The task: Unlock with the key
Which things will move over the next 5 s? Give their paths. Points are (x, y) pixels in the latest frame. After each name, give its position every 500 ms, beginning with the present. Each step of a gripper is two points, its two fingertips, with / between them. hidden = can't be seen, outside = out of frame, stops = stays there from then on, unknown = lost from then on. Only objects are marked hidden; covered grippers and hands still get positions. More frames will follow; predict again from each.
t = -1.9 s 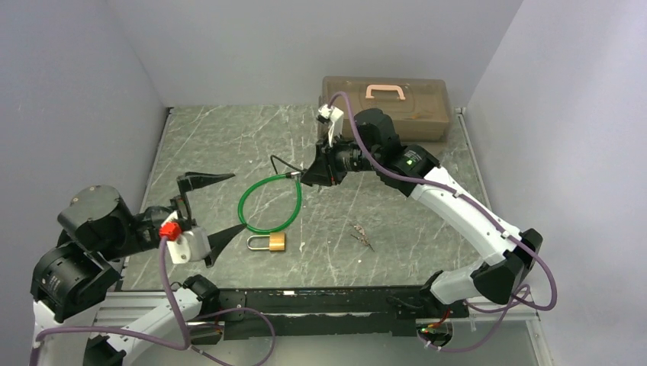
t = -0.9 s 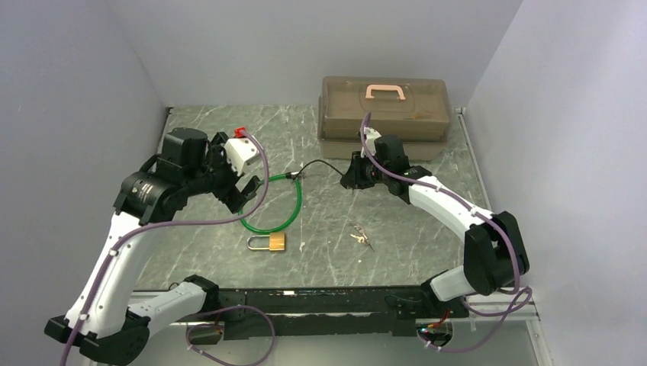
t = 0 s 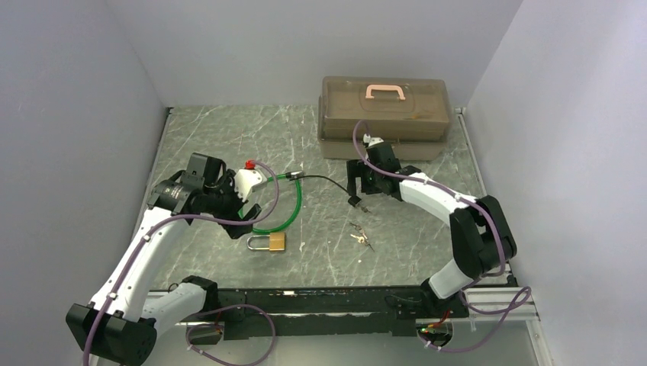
dark metal keys on a ring: (363, 238) (363, 238) (363, 238) (363, 238) hidden (323, 213) (291, 212) (277, 224) stops
robot's left gripper: (235, 206)/(251, 230) (233, 208)/(249, 233) (233, 211)/(249, 236) (232, 211)/(249, 236) (232, 212)/(248, 236) (246, 211)/(259, 236) (271, 204)/(275, 234) (277, 225)/(274, 243) (274, 236)/(273, 241) (276, 223)/(273, 244) (276, 221)/(275, 229)
robot's right gripper: (348, 189)/(373, 186) (342, 194)/(359, 192) (349, 227)/(366, 224) (354, 228)/(358, 227) (351, 223)/(351, 223) (322, 206)/(322, 206) (282, 207)/(282, 207) (272, 219)/(272, 219) stops

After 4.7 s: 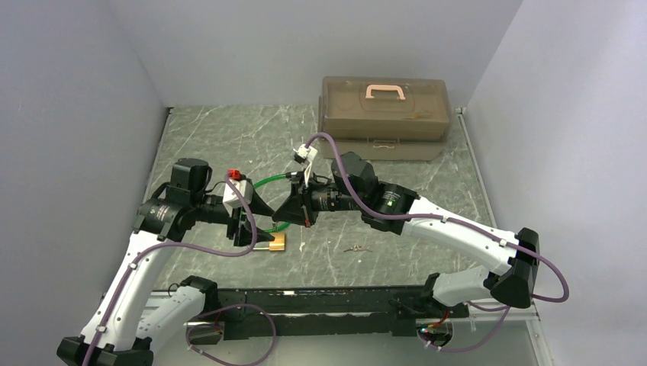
dark metal keys on a ring: (275, 226) (275, 226) (275, 226) (273, 225) (261, 220) (254, 218) (249, 217) (249, 217) (249, 217) (255, 213) (269, 215)
robot's left gripper: (276, 215)/(274, 237) (275, 226)/(275, 228) (273, 230)/(273, 230) (268, 227)/(268, 227) (255, 220)/(255, 220) (238, 204)/(238, 204) (244, 210)/(244, 210) (245, 210)/(245, 210) (244, 205)/(244, 205) (242, 200)/(239, 203) (251, 182)/(252, 221)
robot's right gripper: (273, 216)/(273, 216) (272, 216)/(272, 216) (276, 219)/(276, 219) (275, 222)/(278, 218) (275, 218)/(283, 201) (266, 208)/(274, 195) (258, 211)/(261, 199) (253, 215)/(254, 210) (247, 214)/(247, 214) (252, 217)/(252, 217) (275, 218)/(275, 218)

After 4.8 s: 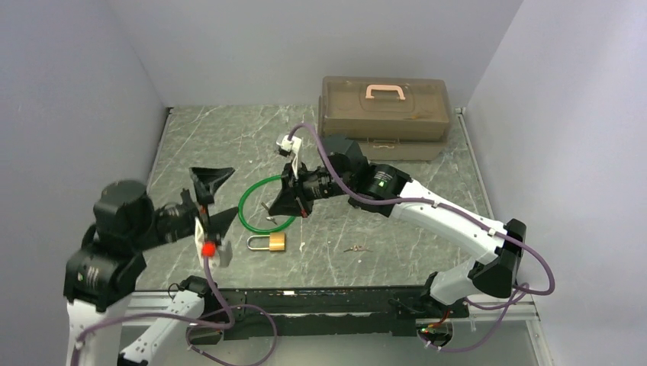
dark metal keys on a ring: (268, 213) (270, 218) (272, 223) (272, 228) (275, 229) (273, 225) (275, 227) (275, 227) (274, 226) (275, 224) (300, 220)
robot's left gripper: (236, 171)/(240, 208) (265, 208)/(262, 243) (269, 210)/(269, 237) (270, 219)/(270, 223) (270, 220)/(270, 220) (269, 219)/(269, 219) (270, 218)/(270, 218) (269, 218)/(269, 218) (269, 217)/(269, 217) (269, 206)/(269, 221) (263, 167)/(275, 188)
robot's right gripper: (269, 212)/(269, 212) (280, 222)/(280, 222) (276, 220)/(276, 220) (272, 225)/(272, 225) (272, 225)/(272, 225) (275, 225)/(281, 203) (277, 217)/(278, 202) (274, 225)/(273, 214) (269, 223)/(268, 221) (270, 221)/(270, 221) (299, 211)/(299, 211)

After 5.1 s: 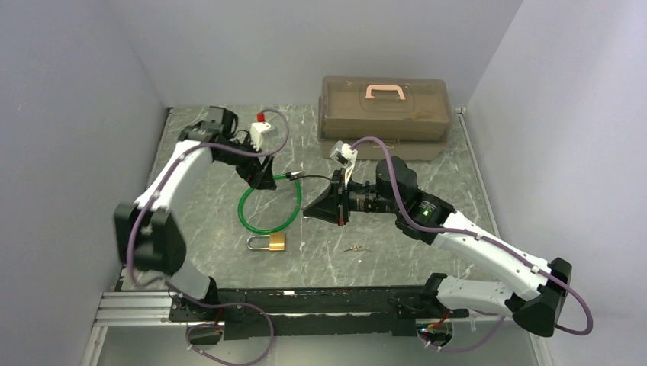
green cable lock: (270, 204) (270, 204) (271, 205) (273, 208) (275, 210) (263, 214) (250, 219) (241, 222) stops
dark metal keys on a ring: (304, 216) (311, 214) (314, 211) (314, 208) (313, 205) (309, 215) (304, 226) (300, 234) (301, 238) stops
robot's left gripper: (263, 172)/(276, 188) (261, 170)/(273, 186) (278, 180)/(280, 184) (278, 181)/(281, 193) (278, 184)/(278, 184) (252, 139)/(252, 139) (237, 178)/(237, 178) (238, 200)/(238, 200) stops
robot's right gripper: (304, 211)/(304, 211) (312, 207)/(312, 207) (312, 205)/(312, 205) (313, 203)/(313, 203) (310, 196)/(310, 196) (317, 191)/(317, 191) (312, 196)/(312, 196) (300, 232)/(300, 232) (300, 234)/(300, 234) (295, 235)/(295, 235) (291, 234)/(291, 234)

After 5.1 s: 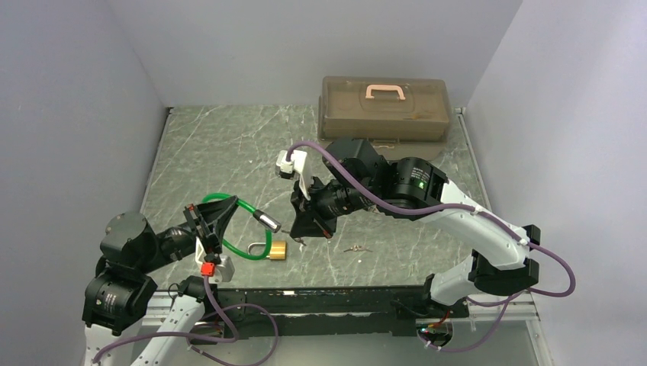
green cable lock: (241, 224) (240, 225) (239, 226) (237, 227) (236, 227) (236, 227) (236, 227) (236, 227) (234, 227) (231, 226) (228, 225)

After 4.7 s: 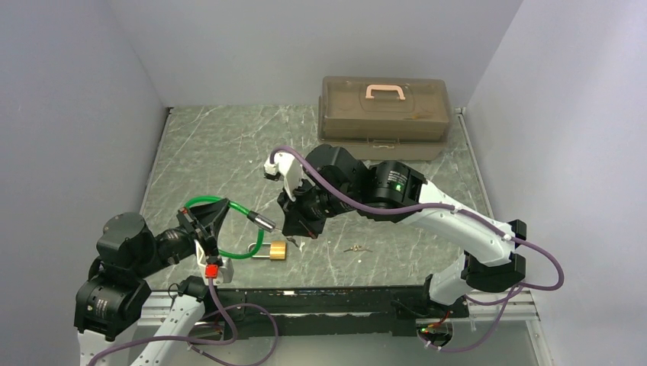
green cable lock: (229, 225) (226, 225) (224, 224) (221, 224) (224, 224) (239, 222) (246, 222) (246, 221) stops
dark metal keys on a ring: (289, 238) (286, 237) (284, 236) (281, 233) (284, 227) (302, 215) (305, 202) (289, 197) (279, 194) (276, 192) (274, 191)
robot's left gripper: (230, 204)/(230, 204) (228, 204)/(228, 204) (225, 202)/(225, 202) (223, 200)/(223, 200) (227, 205)/(227, 205) (228, 196)/(228, 196) (229, 192)/(229, 192) (229, 190)/(229, 190) stops
robot's right gripper: (284, 230)/(284, 230) (282, 229)/(282, 229) (278, 227)/(278, 227) (276, 225)/(276, 225) (261, 218)/(261, 218) (289, 206)/(289, 205) (299, 187)/(299, 187) (277, 180)/(277, 180) (272, 176)/(273, 176) stops

